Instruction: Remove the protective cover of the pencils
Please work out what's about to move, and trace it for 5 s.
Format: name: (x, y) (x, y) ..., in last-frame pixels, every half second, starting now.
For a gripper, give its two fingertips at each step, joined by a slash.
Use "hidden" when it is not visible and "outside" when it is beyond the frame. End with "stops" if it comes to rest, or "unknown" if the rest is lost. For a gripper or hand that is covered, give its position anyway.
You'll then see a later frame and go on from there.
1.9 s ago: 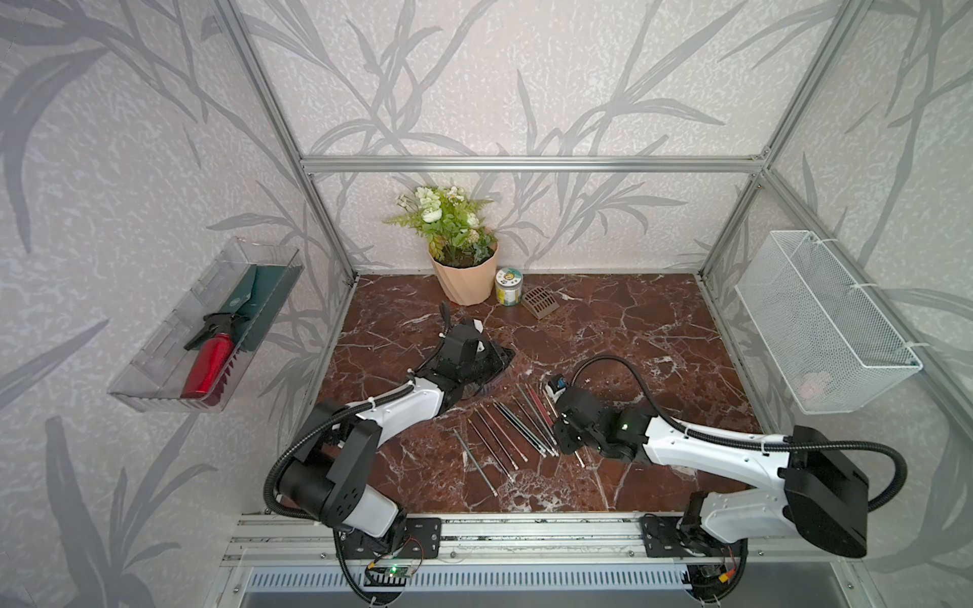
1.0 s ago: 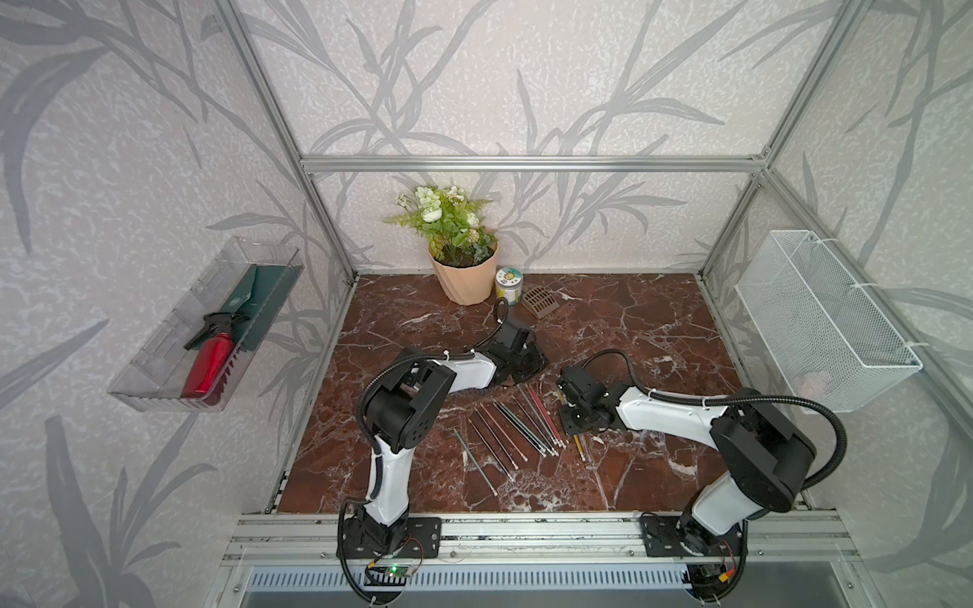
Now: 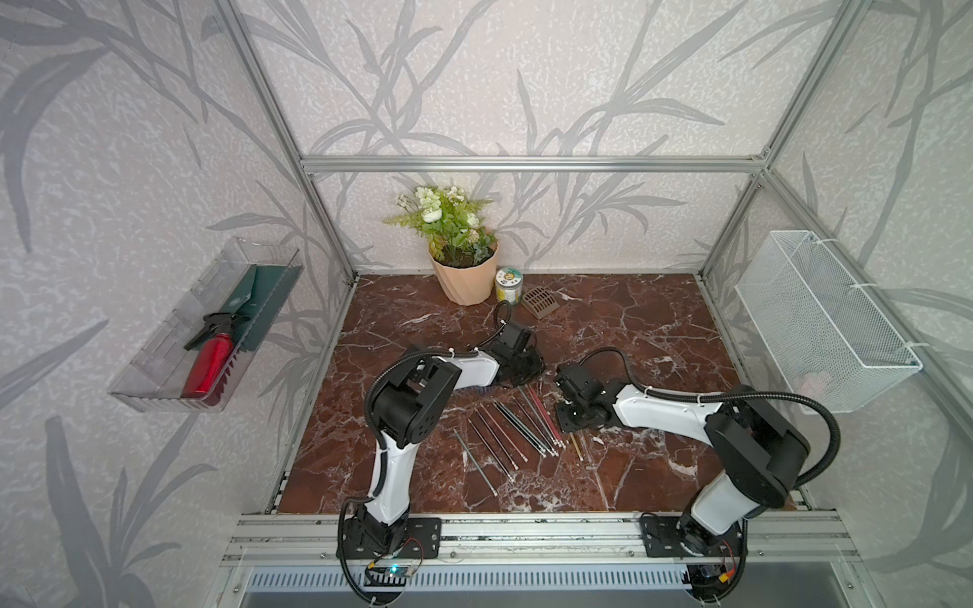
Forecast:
robot's left gripper: (543, 369)/(546, 367) (540, 370)/(544, 367) (536, 371)/(541, 368) (523, 367)/(527, 364) (502, 379)/(506, 377) (504, 384)/(505, 384) (499, 386)/(499, 386) (494, 382)/(494, 382) (490, 381)/(490, 381) (488, 377)/(488, 377) (484, 375)/(484, 375)
robot's right gripper: (561, 419)/(566, 418) (555, 410)/(557, 410) (588, 353)/(601, 356) (583, 351)/(594, 354) (576, 355)/(585, 357) (566, 360)/(574, 362) (554, 367)/(562, 367) (547, 371)/(555, 371) (527, 355)/(532, 354) (499, 359)/(501, 359) (481, 345)/(483, 345)

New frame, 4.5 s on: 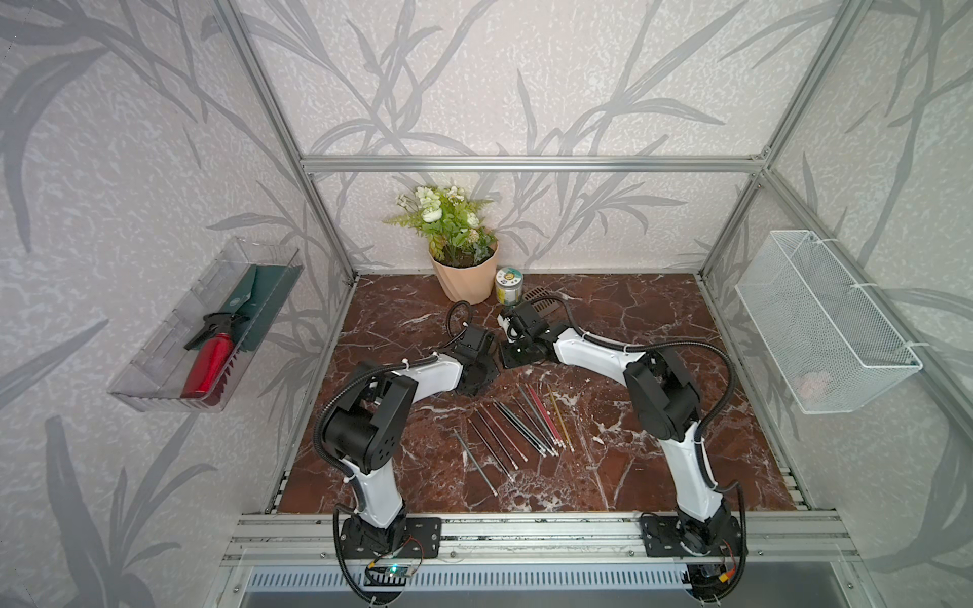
robot's left gripper: (488, 377)/(488, 377) (484, 375)/(484, 375) (484, 374)/(484, 374) (477, 369)/(477, 369) (473, 363)/(473, 363) (473, 366)/(473, 366) (474, 365)/(474, 365) (470, 356)/(474, 353) (451, 363)/(458, 357) (436, 365)/(445, 357) (433, 366)/(442, 358)
robot's right gripper: (499, 359)/(501, 359) (481, 345)/(483, 345) (480, 351)/(481, 351) (486, 358)/(487, 357) (487, 366)/(488, 366) (488, 375)/(489, 375) (486, 384)/(487, 383) (515, 360)/(527, 359) (554, 366)/(568, 367) (555, 363)/(568, 364) (556, 363)/(559, 363)

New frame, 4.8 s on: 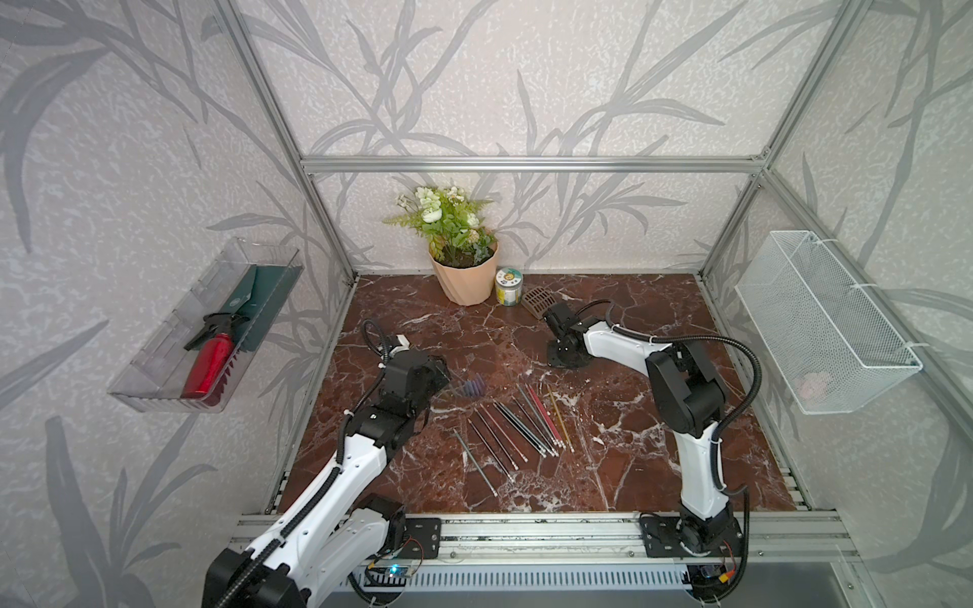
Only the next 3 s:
robot's left gripper: (434, 366)/(443, 358) (432, 368)/(441, 360) (429, 368)/(438, 360) (428, 368)/(437, 360) (404, 367)/(431, 349) (349, 375)/(386, 353) (354, 371)/(388, 357)
robot's right gripper: (558, 362)/(561, 362) (539, 371)/(541, 370) (527, 373)/(531, 373) (525, 374)/(532, 373) (528, 355)/(552, 351) (625, 328)/(663, 332) (629, 364)/(664, 364)

